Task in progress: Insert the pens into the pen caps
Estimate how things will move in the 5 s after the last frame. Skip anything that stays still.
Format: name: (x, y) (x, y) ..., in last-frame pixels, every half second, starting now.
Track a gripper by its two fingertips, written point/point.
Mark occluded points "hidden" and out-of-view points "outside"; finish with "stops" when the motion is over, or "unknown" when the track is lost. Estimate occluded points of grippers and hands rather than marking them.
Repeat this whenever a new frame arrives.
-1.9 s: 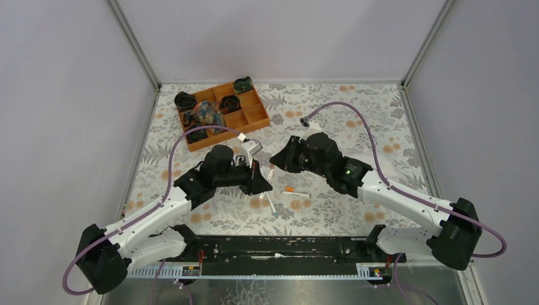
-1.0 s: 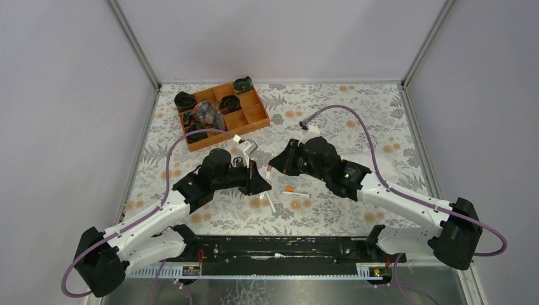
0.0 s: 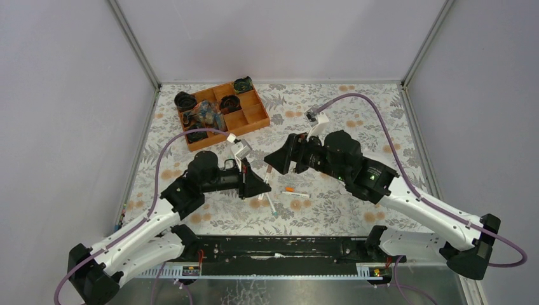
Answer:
white pen with brownish tip: (265, 184) (265, 186) (264, 188) (266, 192) (265, 197) (264, 201) (263, 202) (262, 203) (260, 206) (257, 201) (255, 196)
brownish pen cap: (269, 169) (269, 171) (269, 173) (269, 177) (268, 182) (267, 186) (267, 187) (266, 189) (265, 190) (261, 186) (257, 181)
robot's left gripper: (271, 187)/(272, 188) (271, 189)/(272, 190) (272, 189)/(272, 190) (274, 193)/(274, 194) (273, 200)/(273, 201) (272, 202)/(272, 202) (271, 202)/(271, 203) (270, 204)/(270, 205) (267, 205)/(267, 206) (265, 203)/(265, 204) (261, 201)/(262, 202)
robot's right gripper: (265, 157)/(281, 152) (261, 162)/(270, 159) (264, 166)/(264, 166) (262, 171)/(263, 171) (259, 179)/(260, 179) (259, 181)/(259, 181) (259, 184)/(260, 183) (258, 185)/(259, 185) (257, 187)/(258, 187) (257, 186)/(258, 186) (270, 205)/(287, 196)

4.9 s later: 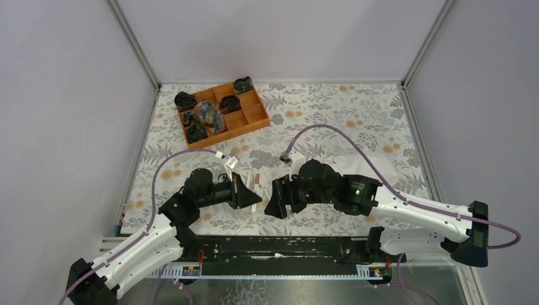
white pen with brownish tip: (255, 194) (256, 203) (259, 204) (265, 203) stops
brownish pen cap: (257, 179) (257, 189) (259, 190) hidden hidden hidden hidden (262, 190) (262, 190) (262, 190) hidden
white pen with orange tip: hidden (296, 194) (296, 194) (295, 195) (293, 196) (292, 197) (288, 198) (281, 190) (267, 169) (266, 171) (266, 179)
robot's left gripper: (262, 198)/(262, 198) (261, 207)/(262, 207) (263, 208)/(265, 208) (262, 201)/(274, 199) (257, 195)/(271, 193) (256, 193)/(270, 191) (253, 189)/(267, 187) (255, 185)/(268, 183) (268, 181)/(277, 179) (273, 181)/(274, 181) (274, 186)/(274, 187)
robot's right gripper: (265, 211)/(280, 202) (292, 196)/(312, 189) (297, 197)/(312, 191) (292, 201)/(304, 194) (288, 198)/(299, 189) (291, 198)/(295, 195) (288, 200)/(290, 199) (277, 184)/(277, 184) (266, 168)/(266, 168) (265, 172)/(267, 171) (260, 164)/(264, 163)

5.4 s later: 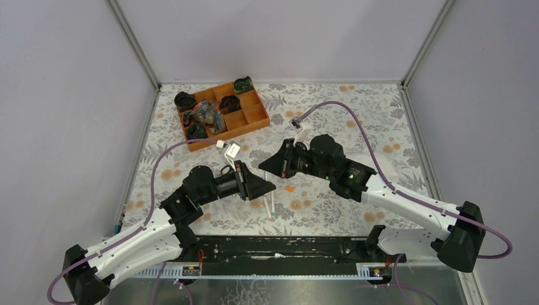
white pen with orange tip: (265, 179) (254, 166) (241, 153) (233, 147) (227, 147) (225, 148) (224, 150) (224, 154) (230, 158) (251, 174) (261, 178)
orange pen cap: (290, 189) (290, 189) (290, 189) (290, 189) (290, 189) hidden hidden (291, 188) (288, 183) (275, 164) (265, 155)
robot's left gripper: (274, 184)/(276, 186) (275, 182)/(276, 183) (250, 157)/(251, 157) (240, 150)/(241, 150) (235, 151)/(236, 151) (233, 151)/(234, 151) (232, 154)/(233, 154) (231, 157)/(232, 157) (235, 159)/(236, 159) (262, 182)/(263, 182) (268, 184)/(269, 185)
robot's right gripper: (261, 164)/(261, 164) (262, 169)/(271, 166) (282, 177)/(295, 172) (283, 182)/(294, 175) (285, 188)/(293, 181) (285, 191)/(292, 183) (288, 187)/(293, 182) (288, 184)/(289, 183) (288, 180)/(288, 180) (273, 156)/(273, 156) (265, 148)/(265, 148)

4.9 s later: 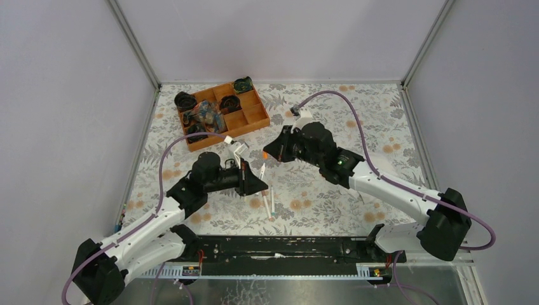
white pen with orange tip: (261, 179) (261, 176) (258, 172) (255, 171) (253, 171) (253, 171) (265, 168) (275, 164) (280, 164) (281, 169) (284, 175)
orange pen cap: (265, 155) hidden (145, 135) (144, 135) (144, 135) (144, 135) (144, 135) (144, 135) hidden hidden hidden
robot's left gripper: (268, 185)/(269, 186) (268, 182)/(268, 183) (264, 176)/(264, 176) (260, 172)/(261, 172) (260, 175)/(261, 176) (261, 177)/(262, 177) (263, 175)/(264, 175) (248, 157)/(263, 158) (180, 135)/(198, 127) (154, 140)/(162, 133) (173, 139)/(179, 134)
robot's right gripper: (266, 147)/(266, 147) (266, 150)/(266, 150) (265, 151)/(272, 150) (265, 150)/(278, 148) (261, 158)/(274, 155) (251, 161)/(260, 158) (253, 161)/(253, 161) (266, 154)/(266, 154) (280, 155)/(280, 155) (282, 160)/(282, 160) (279, 167)/(279, 167)

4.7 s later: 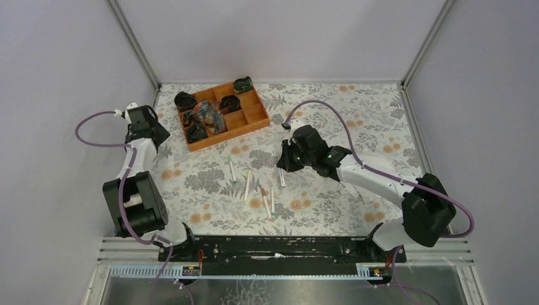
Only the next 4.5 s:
white pen with orange tip: (280, 173) (285, 177) (289, 181) (290, 187) (288, 189) stops
robot's left gripper: (156, 139)/(161, 133) (173, 140)/(180, 135) (167, 139)/(179, 129) (169, 140)/(182, 130) (171, 140)/(184, 130) (174, 140)/(187, 130) (175, 140)/(189, 130) (172, 140)/(191, 126) (174, 156)/(190, 140) (170, 161)/(189, 149)
robot's right gripper: (280, 164)/(280, 164) (279, 167)/(279, 167) (288, 173)/(288, 173) (288, 179)/(288, 179) (286, 181)/(286, 181) (285, 184)/(287, 183) (281, 184)/(293, 183) (281, 173)/(302, 169) (328, 152)/(351, 152) (360, 154)/(383, 160)

